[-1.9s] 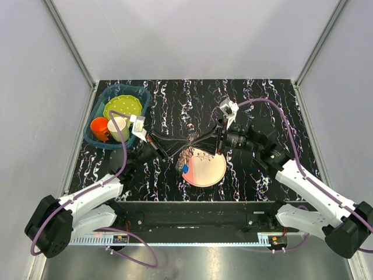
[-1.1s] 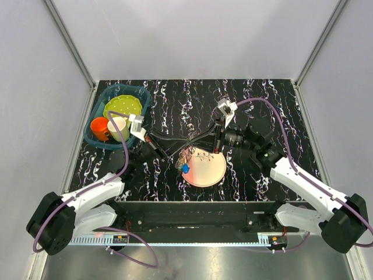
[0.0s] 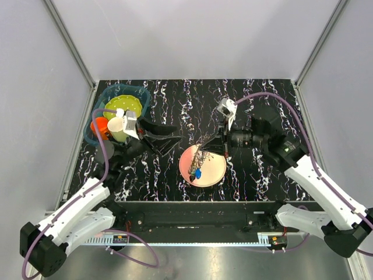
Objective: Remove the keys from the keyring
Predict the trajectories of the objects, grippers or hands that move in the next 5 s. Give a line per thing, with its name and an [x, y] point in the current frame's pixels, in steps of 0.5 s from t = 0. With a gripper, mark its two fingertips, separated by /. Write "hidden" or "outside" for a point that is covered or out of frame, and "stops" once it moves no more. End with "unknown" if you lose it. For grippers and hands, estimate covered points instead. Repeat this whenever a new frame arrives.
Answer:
large metal keyring with colored tags: [198, 157] [199, 164] [202, 169] [205, 170] [204, 171] [201, 171] [196, 173] [201, 168] [201, 161] [194, 157] [194, 153]
small silver key: hidden hidden hidden hidden hidden hidden hidden [207, 166] [206, 158] [203, 149] [201, 148]
robot's left gripper: [178, 127]/[182, 136] [191, 142]/[191, 152] [195, 150]/[192, 161] [200, 155]/[197, 162] [202, 158]/[199, 164] [202, 161]/[201, 163] [201, 161]/[201, 162] [202, 159]/[202, 159] [201, 151]/[201, 151] [196, 143]/[196, 144] [195, 141]/[195, 141]
robot's right gripper: [200, 147]/[200, 147] [207, 154]/[207, 154] [204, 161]/[204, 161] [203, 162]/[203, 162] [203, 162]/[203, 162] [202, 162]/[202, 162] [201, 164]/[201, 161] [208, 154]/[213, 143] [209, 154]/[213, 144] [205, 155]/[208, 146] [202, 152]/[205, 143]

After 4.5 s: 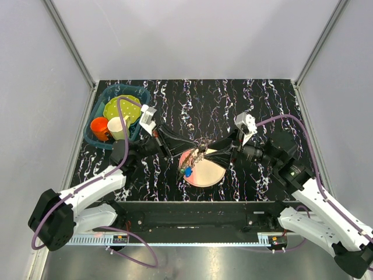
large metal keyring with colored tags: [194, 156] [194, 153] [194, 150] [190, 147] [185, 145] [180, 142] [174, 143] [172, 146] [175, 126] [191, 112] [191, 115]
small silver key: [203, 148] [201, 148] [199, 148] [199, 147] [199, 145] [199, 143] [227, 141] [261, 142] [272, 142] stops
robot's left gripper: [196, 143]/[196, 143] [195, 141]/[195, 141] [194, 138]/[194, 138] [191, 135]/[191, 135] [187, 133]/[187, 133] [178, 132]/[178, 132] [168, 137]/[168, 137] [168, 138]/[168, 138] [175, 112]/[176, 112] [191, 97]/[191, 97] [193, 97]/[193, 97]
robot's right gripper: [205, 155]/[207, 146] [202, 152]/[204, 143] [199, 149]/[200, 146] [196, 146]/[196, 146] [188, 151]/[188, 151] [198, 148]/[198, 148] [239, 128]/[239, 128] [271, 140]/[273, 142] [256, 118]/[270, 130] [242, 116]/[254, 127] [242, 118]/[254, 128]

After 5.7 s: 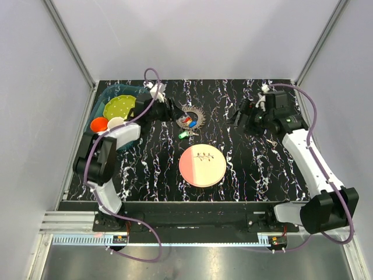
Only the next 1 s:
robot's left gripper: [174, 112]/[184, 112] [161, 107]/[176, 116] [154, 127]/[168, 136]

